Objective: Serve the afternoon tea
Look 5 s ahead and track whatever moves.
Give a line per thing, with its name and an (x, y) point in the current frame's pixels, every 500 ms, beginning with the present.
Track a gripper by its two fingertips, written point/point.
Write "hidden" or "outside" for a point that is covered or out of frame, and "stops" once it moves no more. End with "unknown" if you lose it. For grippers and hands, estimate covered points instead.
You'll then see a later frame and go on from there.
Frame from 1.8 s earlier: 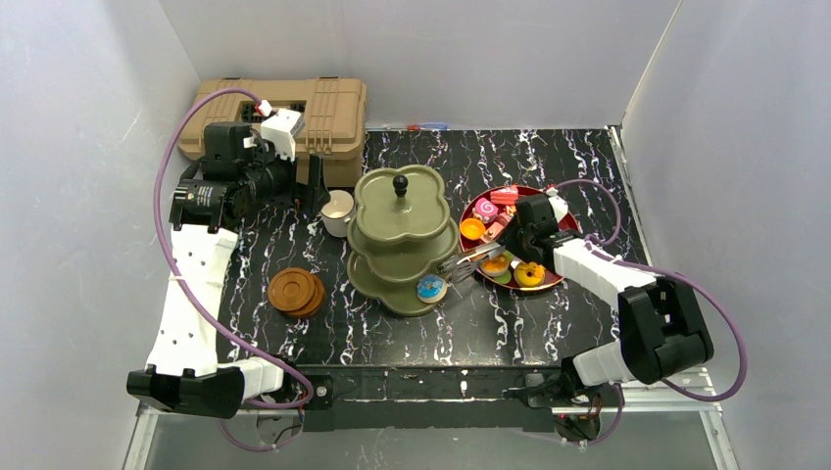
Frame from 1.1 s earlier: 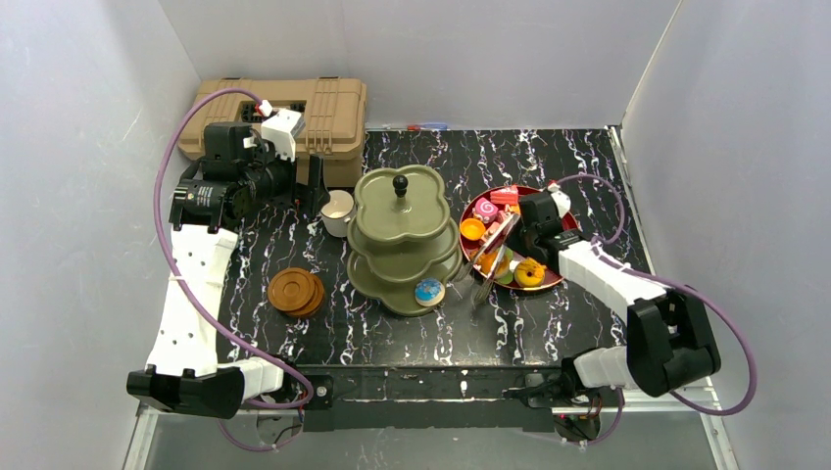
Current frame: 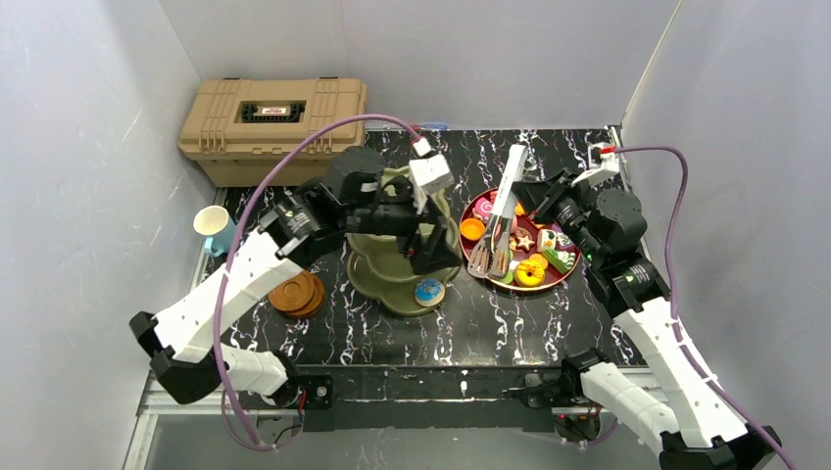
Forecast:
metal tongs with white handle: (500, 217) (497, 191) (490, 178) (479, 180) (464, 197) (465, 201) (458, 224) (457, 228) (459, 221) (464, 217) (466, 214)
robot's left gripper: (448, 223)/(464, 261) (478, 209)/(504, 242) (478, 198)/(483, 203) (474, 197)/(477, 202) (473, 213)/(473, 214) (472, 218)/(473, 219) (465, 232)/(465, 233) (464, 233)/(463, 234) (464, 224)/(464, 225) (475, 214)/(474, 215) (476, 206)/(476, 206)
robot's right gripper: (514, 182)/(514, 182) (508, 166)/(508, 166) (503, 158)/(503, 158) (477, 199)/(501, 186) (469, 196)/(488, 179) (471, 205)/(490, 191) (479, 236)/(482, 201) (482, 234)/(479, 195) (476, 195)/(472, 172) (476, 191)/(471, 167) (475, 203)/(472, 175)

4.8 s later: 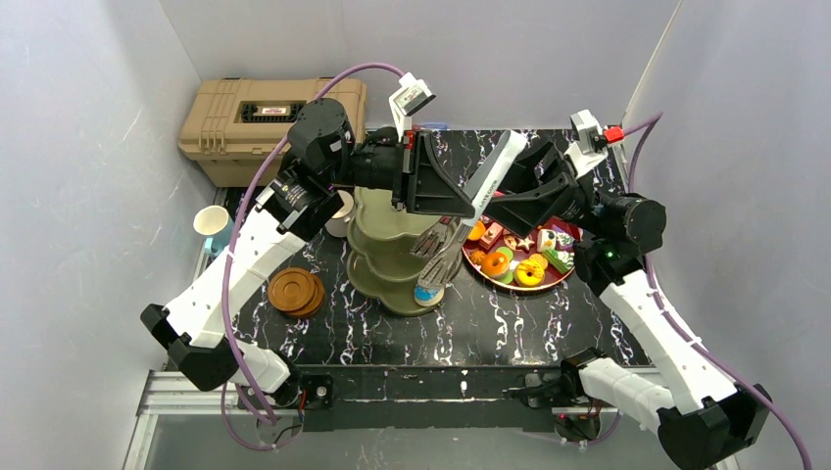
metal tongs with white handle: (466, 214) (467, 213) (467, 212) (468, 198) (465, 183) (467, 172) (467, 170) (464, 171) (461, 170) (464, 164) (472, 159)
robot's left gripper: (477, 208)/(477, 208) (476, 205)/(475, 206) (480, 203)/(480, 204) (455, 189)/(453, 199) (432, 168)/(447, 192) (451, 187)/(465, 211) (460, 194)/(465, 201) (460, 199)/(464, 206) (457, 196)/(462, 204) (455, 192)/(459, 200) (454, 189)/(459, 197)
robot's right gripper: (475, 201)/(471, 173) (468, 181)/(462, 158) (458, 172)/(456, 167) (463, 162)/(463, 162) (463, 151)/(463, 151) (469, 147)/(469, 147) (466, 147)/(476, 141) (470, 186)/(496, 164) (451, 179)/(471, 156) (450, 166)/(468, 149) (442, 164)/(457, 152)

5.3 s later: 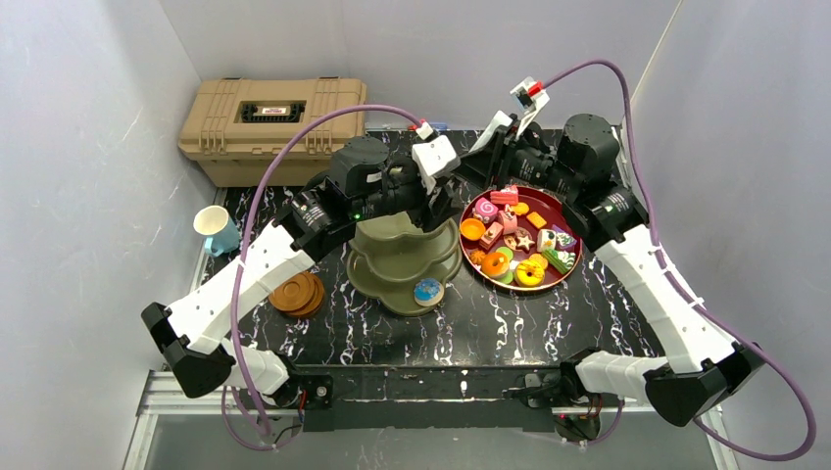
metal tongs with white handle: (476, 158) (489, 162) (500, 182) (500, 182) hidden (511, 229) (502, 239) stops
robot's left gripper: (451, 182)/(463, 205) (439, 171)/(464, 211) (412, 150)/(443, 182) (362, 135)/(397, 158) (349, 137)/(385, 161) (325, 155)/(362, 174) stops
robot's right gripper: (446, 163)/(453, 157) (477, 154)/(489, 150) (495, 166)/(507, 164) (501, 169)/(513, 168) (494, 196)/(507, 194) (513, 210)/(526, 210) (501, 222)/(514, 221) (495, 226)/(520, 224) (496, 224)/(519, 224) (502, 226)/(519, 226) (501, 215)/(518, 213)

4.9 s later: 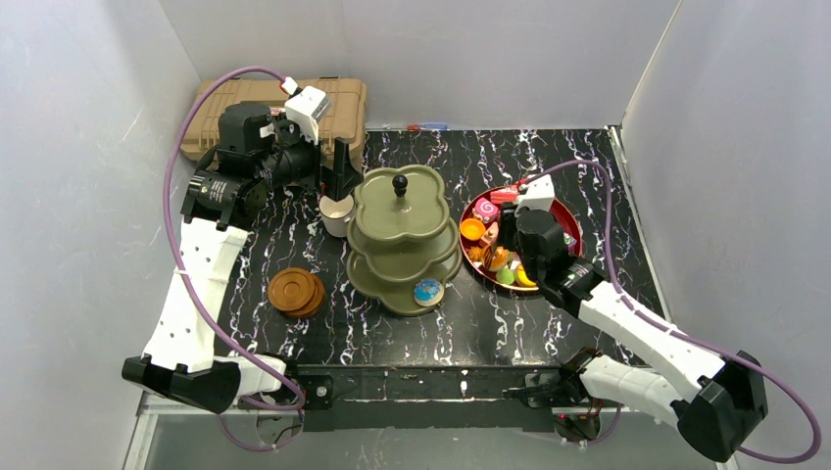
metal tongs with white handle: (499, 241) (488, 241) (478, 249) (475, 255) (478, 258) (479, 256) (488, 250) (515, 248) (534, 248) (534, 251) (537, 298)
orange donut: (496, 258) (473, 257) (460, 265) (451, 267) (448, 264) (450, 256) stops
robot's right gripper: (501, 218)/(519, 217) (485, 218)/(501, 216) (471, 224)/(485, 223) (468, 228)/(482, 228) (476, 228)/(498, 228) (483, 232)/(495, 232) (489, 223)/(501, 223) (522, 217)/(536, 217) (537, 220)/(552, 221) (533, 220)/(560, 221) (534, 228)/(554, 229)

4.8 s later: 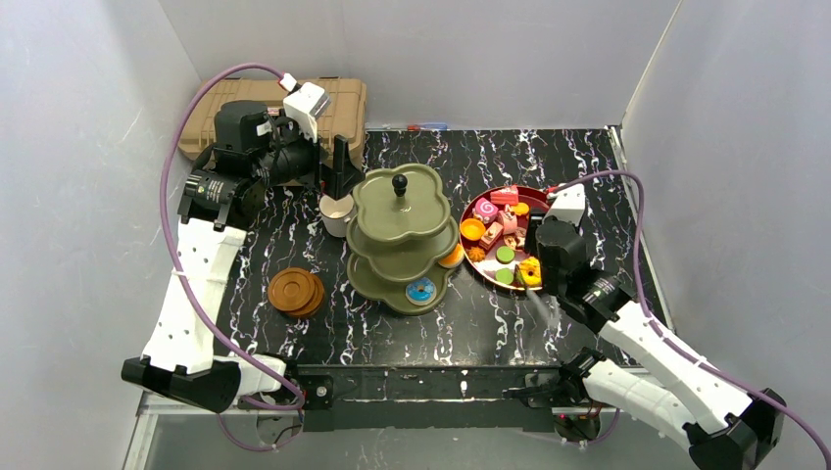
metal tongs with white handle: (536, 291) (537, 308) (538, 316) (534, 310) (504, 258) (476, 223) (459, 218) (457, 220) (456, 223) (455, 213) (457, 146)
yellow donut: (531, 273) (530, 267) (530, 265) hidden hidden (540, 258) stops
robot's left gripper: (329, 154)/(365, 174) (331, 154)/(366, 174) (332, 158)/(366, 180) (331, 155)/(365, 179) (353, 182)/(370, 225) (405, 205)/(399, 252) (449, 204)/(439, 228) (444, 182)/(435, 206) (449, 187)/(444, 196) (448, 179)/(444, 187) (420, 123)/(420, 125)
robot's right gripper: (535, 223)/(556, 224) (530, 239)/(553, 240) (529, 269)/(549, 272) (524, 287)/(528, 288) (507, 251)/(507, 251) (454, 199)/(454, 199) (440, 197)/(440, 197) (437, 204)/(437, 204) (435, 207)/(435, 207) (432, 205)/(451, 197) (516, 150)/(547, 134)

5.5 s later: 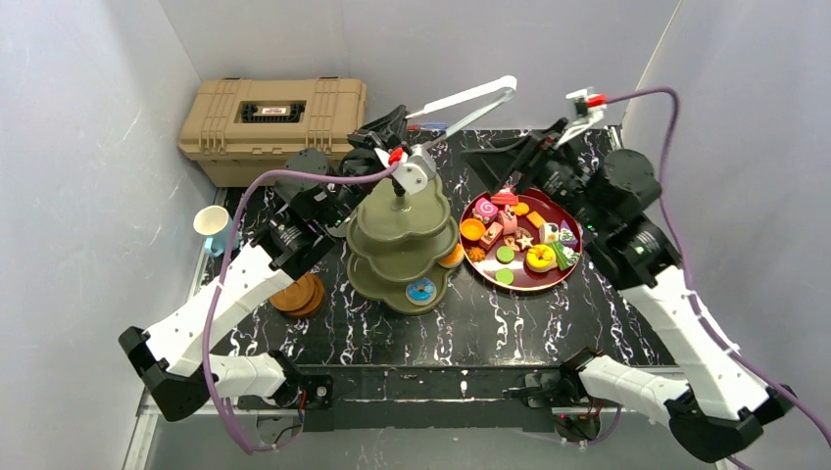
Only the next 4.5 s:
metal tongs with white handle: (448, 122) (452, 171) (455, 206) (457, 201) (458, 202) (460, 203) (478, 192) (500, 178) (520, 168) (529, 168)
robot's left gripper: (407, 108)/(409, 109) (422, 172)/(424, 174) (435, 212)/(436, 214) (438, 207)/(439, 209) (436, 209)/(437, 211) (437, 210)/(439, 223) (407, 152)/(433, 203) (466, 252)/(458, 301) (500, 283)/(487, 311) (505, 279)/(502, 288)
robot's right gripper: (462, 151)/(488, 141) (454, 208)/(461, 162) (450, 207)/(441, 162) (450, 213)/(440, 172) (449, 215)/(440, 185) (446, 210)/(439, 188) (441, 200)/(444, 185) (486, 174)/(500, 168) (516, 157)/(532, 155) (515, 163)/(531, 161)

